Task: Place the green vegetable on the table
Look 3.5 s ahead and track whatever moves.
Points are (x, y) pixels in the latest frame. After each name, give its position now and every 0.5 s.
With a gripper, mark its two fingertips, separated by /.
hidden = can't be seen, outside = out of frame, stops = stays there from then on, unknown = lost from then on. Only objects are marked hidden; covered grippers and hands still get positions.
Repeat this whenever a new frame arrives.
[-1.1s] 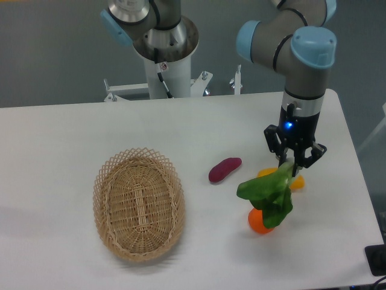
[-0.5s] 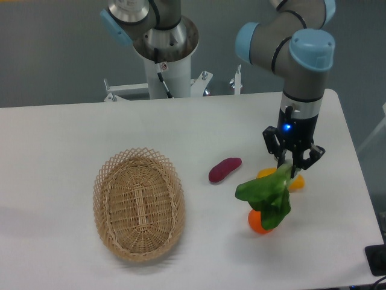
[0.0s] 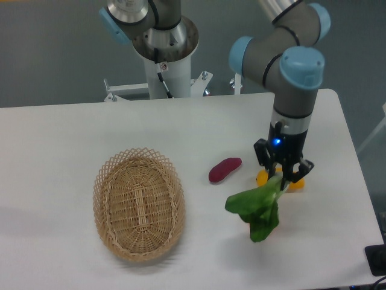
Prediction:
green leafy vegetable: (258, 207) (239, 231) (220, 256) (222, 257) (223, 258) stops
gripper: (282, 185)/(272, 180) (260, 223)/(250, 218) (238, 230)/(228, 226) (236, 229)/(218, 222) (248, 231)/(218, 216) (293, 234)/(253, 222) (359, 189)/(313, 181) (379, 157)/(340, 142)

